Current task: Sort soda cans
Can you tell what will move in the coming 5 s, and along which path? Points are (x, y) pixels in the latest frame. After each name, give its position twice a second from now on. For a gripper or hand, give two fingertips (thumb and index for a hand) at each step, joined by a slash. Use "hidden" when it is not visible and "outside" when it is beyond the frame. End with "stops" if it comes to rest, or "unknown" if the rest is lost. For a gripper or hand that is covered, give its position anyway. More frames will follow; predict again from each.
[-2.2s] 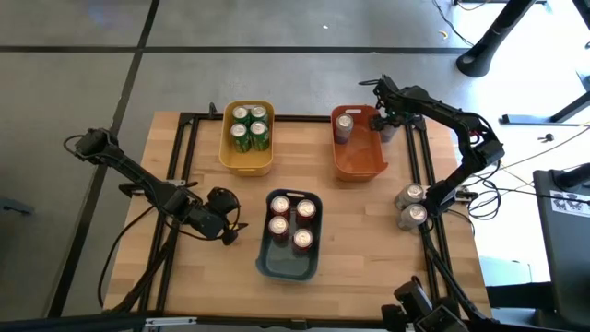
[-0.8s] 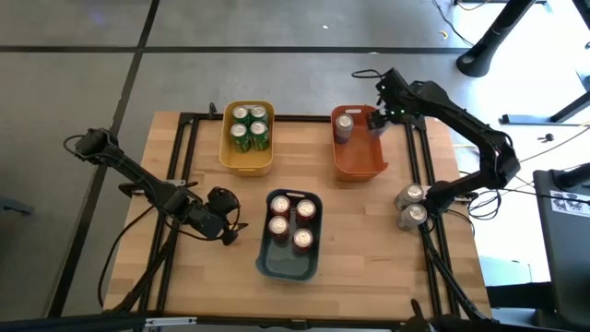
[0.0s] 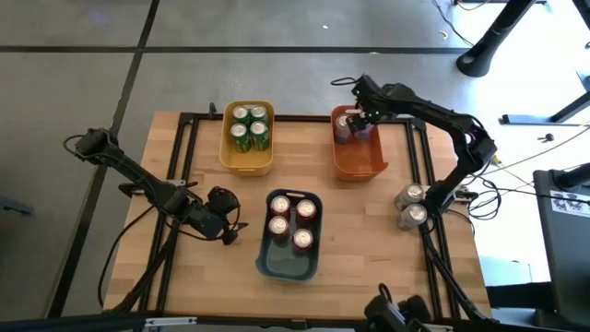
robot's right gripper: (360, 124)/(375, 118) (359, 125)/(374, 119) (360, 129)/(374, 123) (360, 132)/(379, 123) (380, 154)/(397, 139) (386, 182)/(398, 163) (402, 196)/(414, 176) (409, 200)/(422, 182) (404, 204)/(417, 186) (406, 201)/(415, 189) (402, 197)/(412, 184)

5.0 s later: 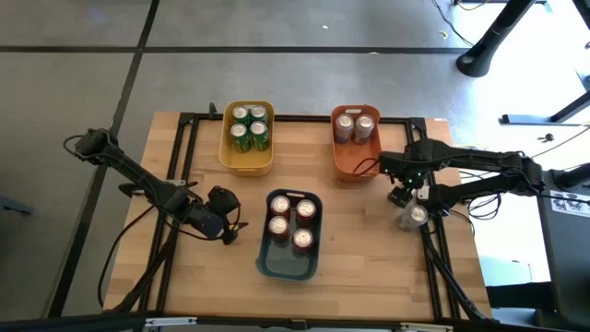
silver soda can: (407, 196) (387, 184) (369, 159) (356, 145) (349, 144) stops
robot's right gripper: (402, 197)/(412, 184) (394, 187)/(404, 174) (376, 165)/(386, 151) (363, 153)/(372, 139) (352, 151)/(361, 138) (345, 152)/(354, 138) (341, 151)/(350, 136) (348, 151)/(358, 134) (369, 185)/(377, 164) (390, 213)/(397, 192) (411, 218)/(419, 199)

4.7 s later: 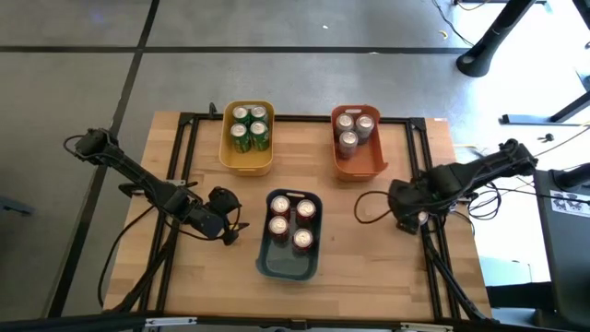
silver soda can: (412, 218) (412, 218) (411, 218) (409, 219) (407, 219) (405, 219) (404, 219) (400, 219) (386, 201) (380, 164) (376, 145)
robot's right gripper: (402, 218)/(409, 197) (413, 218)/(422, 199) (415, 223)/(423, 204) (417, 222)/(426, 205) (406, 220)/(418, 205) (407, 222)/(420, 207) (402, 226)/(416, 213) (401, 229)/(412, 218) (385, 212)/(397, 201) (382, 171)/(396, 162) (378, 150)/(392, 142)

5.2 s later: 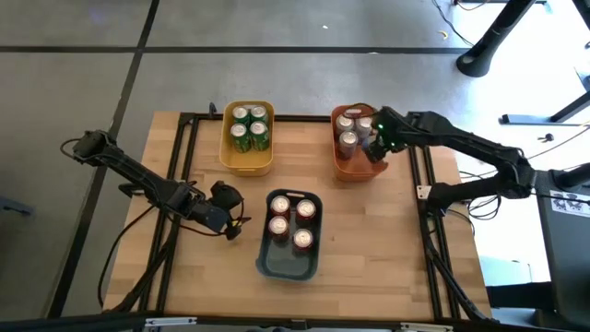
dark teal plastic bin: (289, 235) (289, 235) (289, 235) (289, 235) (289, 235) (289, 235) (289, 235) (289, 235) (291, 229) (295, 212) (299, 196)
red soda can: (280, 209) (280, 209) (280, 209) (280, 209) (280, 209) (280, 209) (280, 209) (280, 209) (281, 203) (285, 188) (288, 173)
red soda can: (305, 213) (305, 213) (305, 213) (305, 213) (305, 213) (305, 213) (305, 213) (305, 213) (306, 207) (309, 191) (313, 174)
red soda can: (278, 230) (278, 230) (278, 230) (278, 230) (278, 230) (278, 230) (278, 230) (278, 230) (280, 223) (283, 208) (287, 192)
red soda can: (302, 242) (302, 242) (302, 242) (302, 242) (302, 242) (302, 242) (302, 242) (302, 242) (304, 235) (307, 219) (310, 203)
robot's right gripper: (375, 150)/(389, 142) (366, 151)/(379, 143) (360, 154)/(375, 142) (363, 149)/(380, 134) (348, 165)/(362, 148) (314, 193)/(322, 171) (296, 191)/(301, 175) (296, 195)/(299, 183) (296, 195)/(298, 184) (300, 182)/(300, 181) (304, 158)/(304, 158)

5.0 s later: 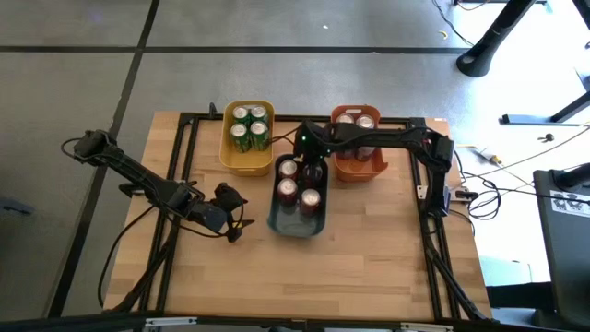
dark teal plastic bin: (299, 196) (297, 171) (301, 154) (302, 151) (302, 149) (303, 145) stops
red soda can: (288, 173) (289, 149) (295, 134) (296, 132) (296, 130) (299, 128) (299, 128) (296, 129) (291, 130) stops
red soda can: (313, 174) (312, 152) (317, 136) (317, 134) (316, 132) (317, 130) (318, 129) (316, 129) (311, 128) stops
red soda can: (287, 192) (286, 167) (290, 149) (293, 148) (296, 147) stops
red soda can: (310, 203) (307, 178) (311, 160) (312, 158) (313, 157) (313, 156) (315, 157) (314, 158) stops
human hand: outside (333, 329)/(330, 319) (339, 307)/(336, 294) (339, 300)/(336, 288) (338, 293)/(336, 282) (334, 288)/(335, 279) (331, 283)/(332, 274) (333, 285)/(333, 273) (341, 291)/(337, 276) outside outside
robot's right gripper: (304, 158)/(304, 158) (305, 135)/(305, 135) (311, 120)/(311, 120) (310, 117)/(310, 117) (308, 115)/(308, 115) (311, 108)/(311, 108) (308, 110)/(308, 110) (307, 110)/(306, 103) (314, 103)/(314, 95) (304, 172)/(303, 164) (299, 187)/(299, 186)

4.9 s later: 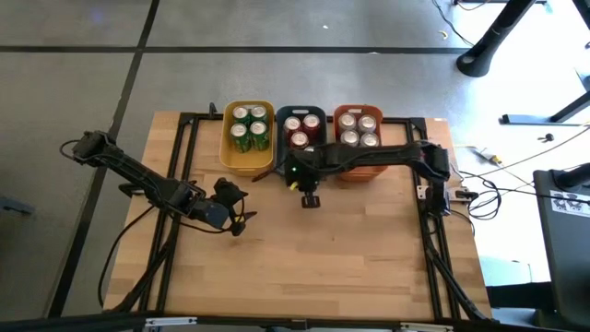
robot's left gripper: (249, 195)/(257, 212) (249, 195)/(257, 212) (249, 195)/(257, 212) (249, 195)/(257, 212) (264, 193)/(267, 209) (263, 182)/(263, 184) (240, 187)/(240, 187) (235, 186)/(235, 187) stops
robot's right gripper: (299, 188)/(298, 187) (300, 174)/(300, 174) (303, 178)/(303, 178) (342, 165)/(342, 165) (347, 176)/(347, 176) (362, 180)/(362, 180) (373, 180)/(373, 179) stops

